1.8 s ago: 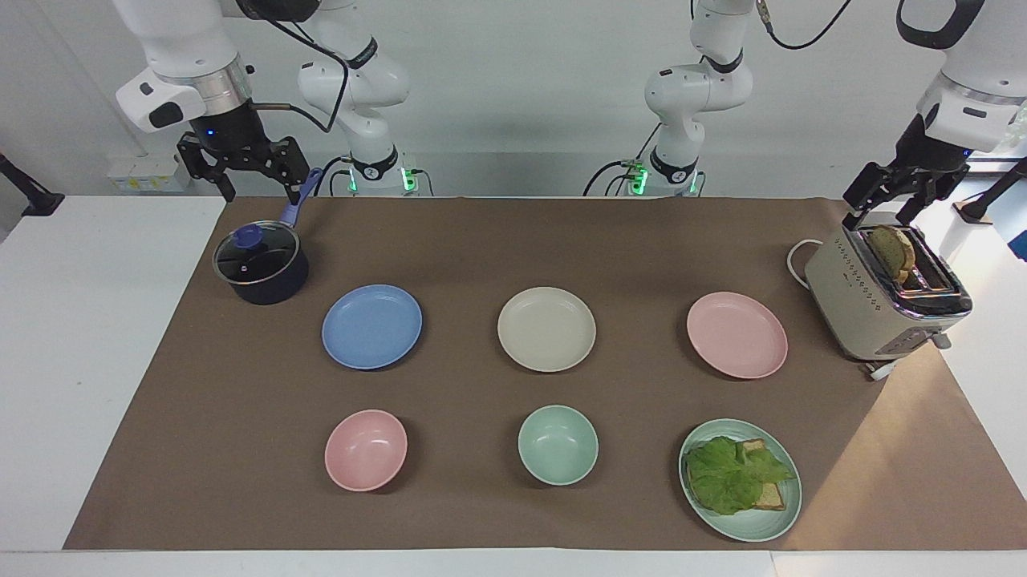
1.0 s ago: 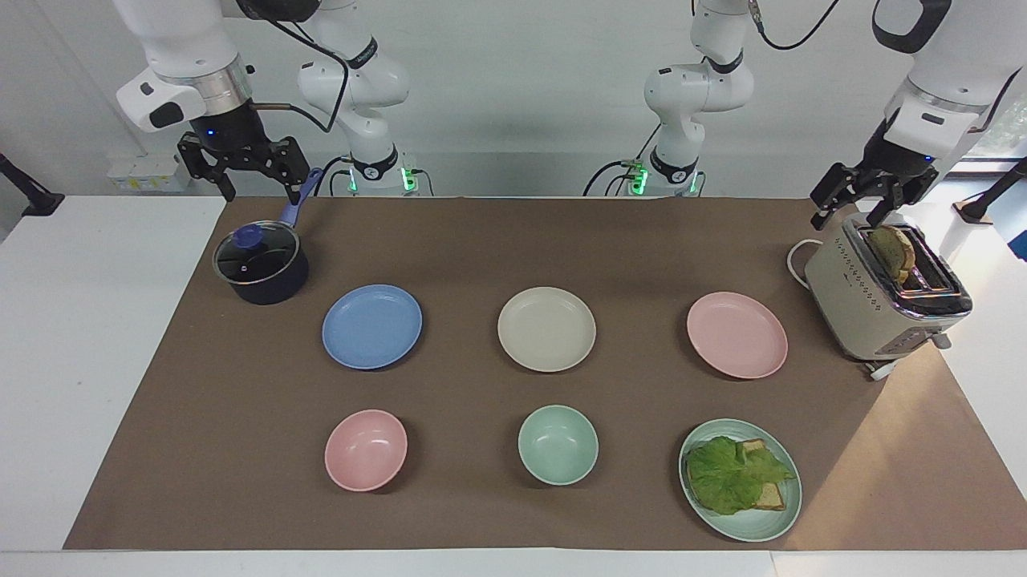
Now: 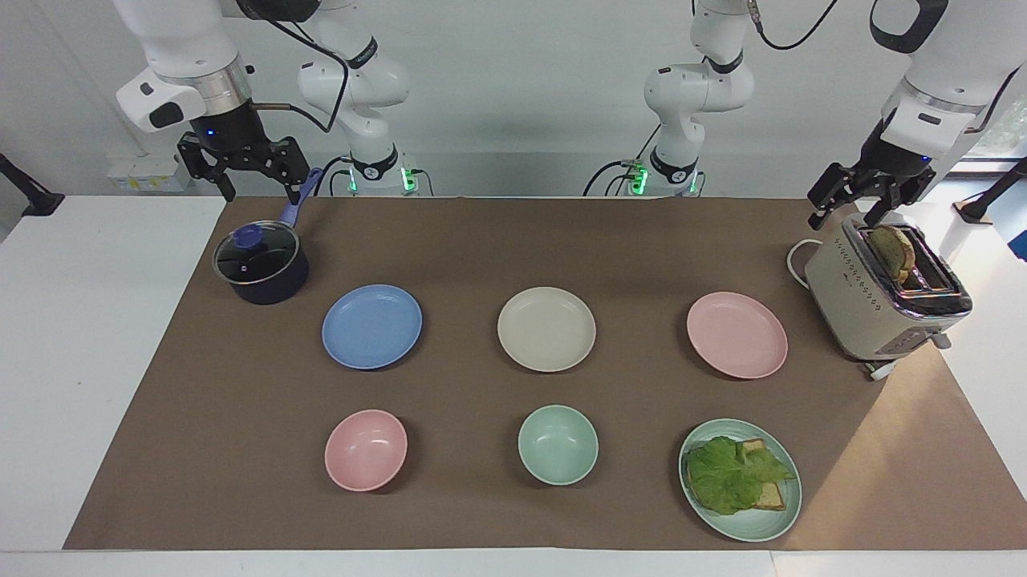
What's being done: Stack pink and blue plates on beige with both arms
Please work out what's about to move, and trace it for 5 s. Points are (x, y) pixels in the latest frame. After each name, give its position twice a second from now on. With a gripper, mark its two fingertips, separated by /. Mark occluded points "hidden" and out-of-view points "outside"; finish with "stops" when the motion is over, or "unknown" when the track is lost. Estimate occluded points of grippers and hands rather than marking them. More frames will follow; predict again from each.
pink plate: (737, 335) (737, 335) (737, 335) (737, 335) (737, 335) (737, 335) (735, 334) (706, 325) (647, 319) (570, 320) (547, 327)
right gripper: (814, 228)/(870, 224) (814, 228)/(870, 224) (797, 256)/(846, 252) (775, 290)/(815, 285) (759, 317)/(779, 313) (757, 315)/(769, 314) (757, 311)/(762, 314) (740, 301)/(745, 304) (683, 291)/(687, 294) (607, 296)/(612, 299) (591, 306)/(603, 305)

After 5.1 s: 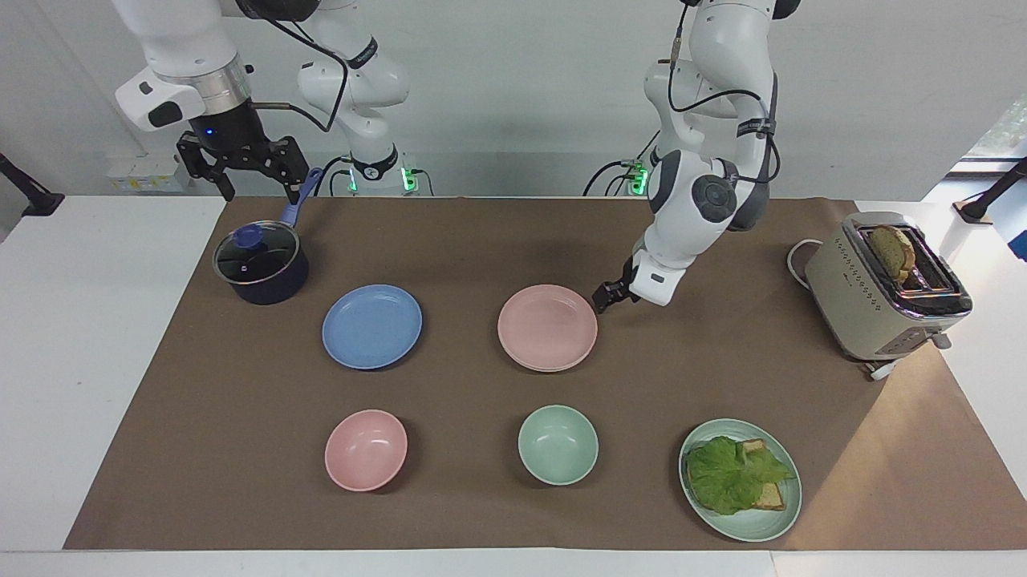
blue plate: (372, 325) (372, 325) (372, 325) (372, 325) (372, 325) (372, 325) (372, 326) (386, 319) (487, 307) (531, 315) (545, 322)
left gripper: (228, 200)/(295, 202) (227, 206)/(291, 207) (249, 245)/(308, 247) (271, 294)/(324, 294) (295, 315)/(337, 315) (317, 326)/(341, 326) (328, 326)/(333, 327) (337, 315)/(341, 316) (436, 299)/(441, 301) (483, 309)/(487, 311) (491, 318)/(506, 317)
right gripper: (595, 311)/(610, 305) (704, 330)/(744, 322) (771, 300)/(823, 297) (789, 272)/(846, 268) stops

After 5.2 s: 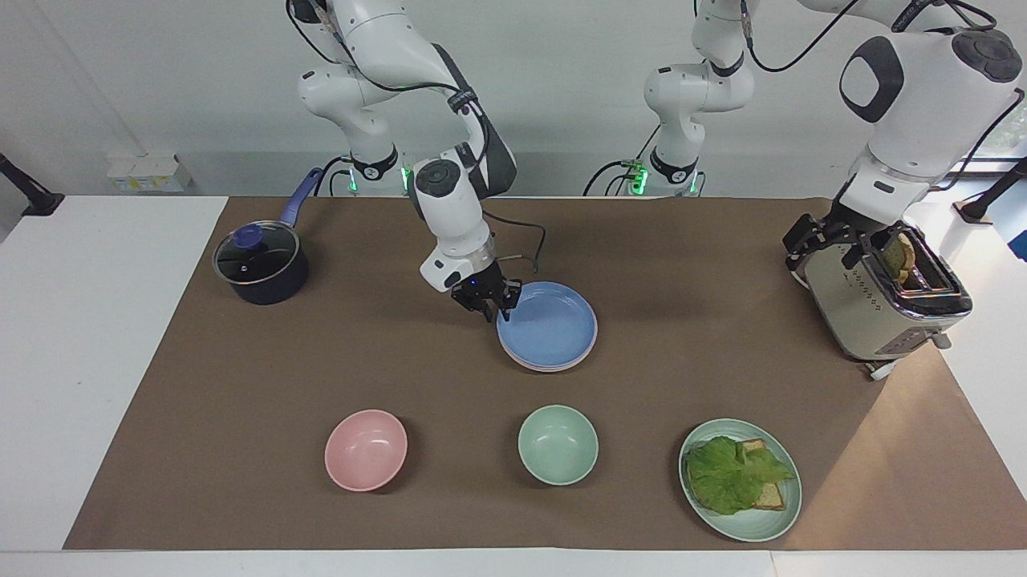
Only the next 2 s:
left gripper: (489, 321)/(509, 319) (444, 311)/(490, 311) (317, 269)/(370, 274) (244, 224)/(302, 229) (223, 208)/(284, 215)

